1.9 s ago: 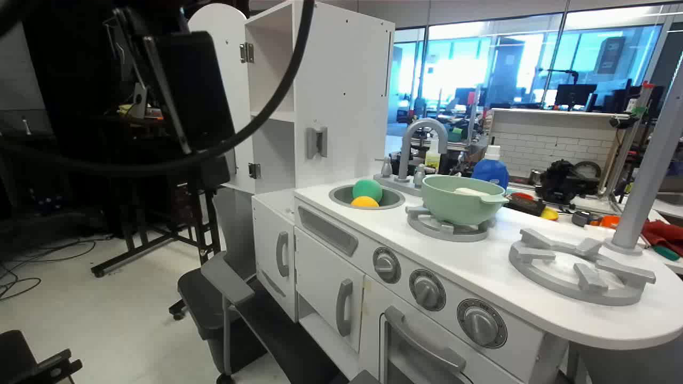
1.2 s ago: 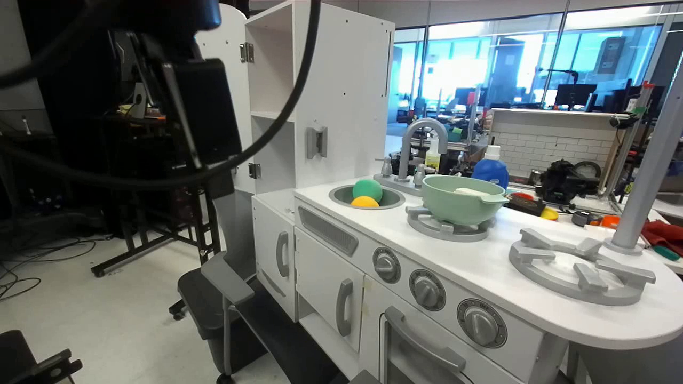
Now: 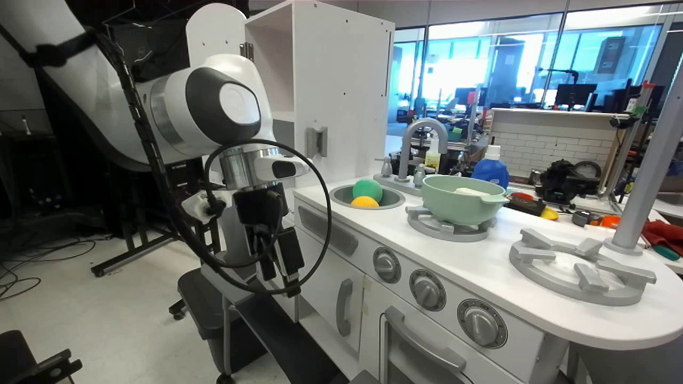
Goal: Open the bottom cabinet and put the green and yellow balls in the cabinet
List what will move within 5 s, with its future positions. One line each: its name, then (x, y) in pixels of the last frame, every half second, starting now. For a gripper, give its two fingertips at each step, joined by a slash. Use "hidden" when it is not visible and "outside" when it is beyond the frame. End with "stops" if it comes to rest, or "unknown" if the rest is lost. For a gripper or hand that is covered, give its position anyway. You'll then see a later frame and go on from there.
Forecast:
white cabinet door with gray handle: (328, 285) (328, 285) (328, 285) (328, 285) (328, 285) (328, 285) (328, 285) (325, 288) (309, 295) (282, 297) (246, 278)
gripper: (294, 293)/(271, 279) (345, 300)/(320, 285) (338, 311)/(312, 298) (341, 311)/(314, 300) (347, 309)/(320, 299) (355, 310)/(331, 302) (350, 314)/(342, 311) (343, 317)/(335, 314) (312, 324)/(306, 321) (267, 333)/(258, 327) (183, 287)/(161, 285)

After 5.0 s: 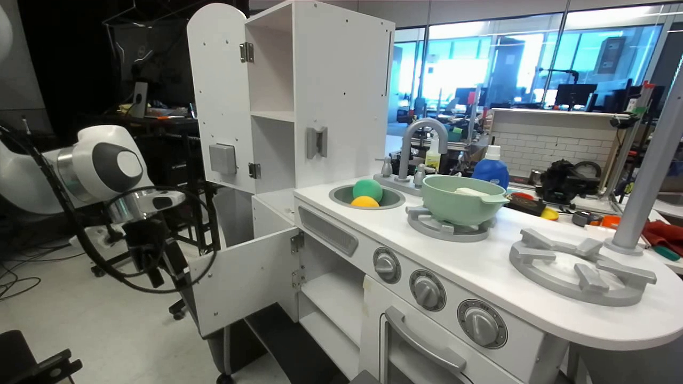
green ball: (367, 193) (367, 193) (367, 193) (367, 193) (367, 193) (367, 193) (367, 193) (367, 193) (366, 193) (368, 188) (366, 163)
gripper: (183, 287)/(161, 285) (183, 239)/(155, 245) (231, 180)/(200, 190) (335, 166)/(295, 175) (386, 177)/(345, 181) (381, 189)/(346, 190) (387, 194)/(352, 195) (386, 195)/(352, 196) (381, 197)/(360, 198) (375, 195)/(366, 195) (377, 167)/(368, 168)

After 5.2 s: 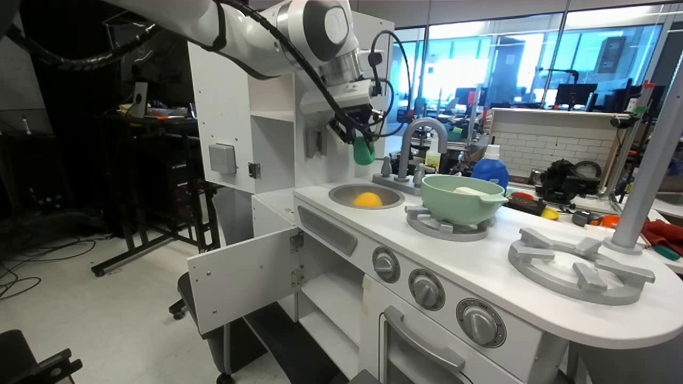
green ball: (364, 150) (334, 140) (305, 129) (273, 120) (215, 121) (145, 185) (113, 209) (86, 228) (67, 288) (168, 361) (224, 353)
gripper: (370, 156)/(361, 157) (345, 124)/(334, 125) (311, 119)/(299, 120) (285, 127)/(271, 127) (224, 130)/(208, 126) (155, 191)/(137, 185) (125, 214)/(104, 212) (101, 230)/(79, 232) (83, 292)/(62, 296) outside (259, 319)/(247, 318)

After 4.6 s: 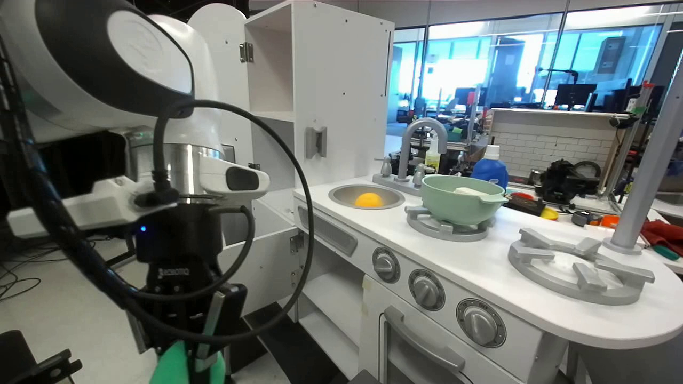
green ball: (188, 375) (233, 347) (278, 318) (306, 308) (322, 292) (331, 287) (340, 303) (352, 314) (361, 319) stops
gripper: outside (262, 310)/(251, 311) (287, 313)/(277, 315) (315, 310)/(307, 312) (331, 291)/(323, 293) (341, 285)/(334, 287) (348, 285)/(327, 291) (354, 288)/(327, 295) (344, 282)/(317, 290) (316, 259)/(281, 273) (303, 195)/(253, 212)

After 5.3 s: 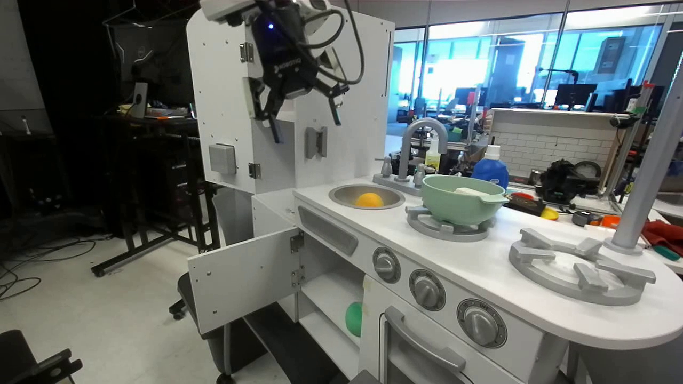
yellow ball: (368, 204) (368, 204) (368, 204) (368, 204) (371, 204) (370, 204) (356, 180) (332, 154) (287, 142) (217, 149) (147, 155)
gripper: (336, 127)/(283, 144) (372, 160)/(326, 169) (379, 190)/(339, 193) (387, 201)/(349, 202) (391, 208)/(357, 209) (380, 213)/(365, 213) (364, 189)/(357, 189) (335, 154)/(327, 154) (305, 140)/(295, 140) (258, 135)/(247, 133) (166, 151)/(152, 146)

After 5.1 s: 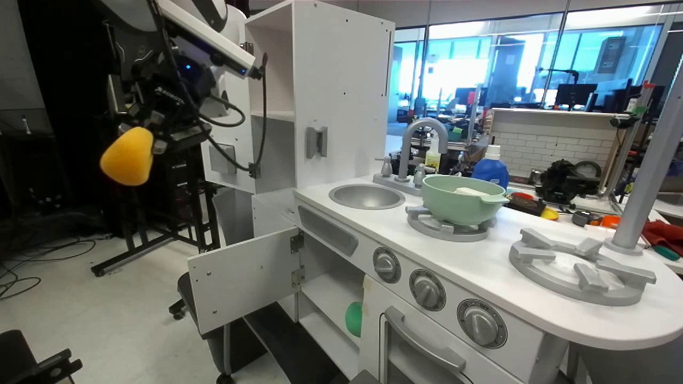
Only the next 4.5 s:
yellow ball: (128, 157) (74, 230) (95, 327) (158, 374) (239, 340) (277, 329) (300, 317) (321, 307) (338, 299) (350, 293)
gripper: (140, 160)/(124, 154) (89, 228)/(69, 225) (94, 338)/(73, 341) outside (246, 337)/(236, 339) (281, 329)/(274, 331) (303, 326)/(297, 328) (331, 298)/(326, 300) (353, 291)/(346, 294) (359, 289)/(338, 299)

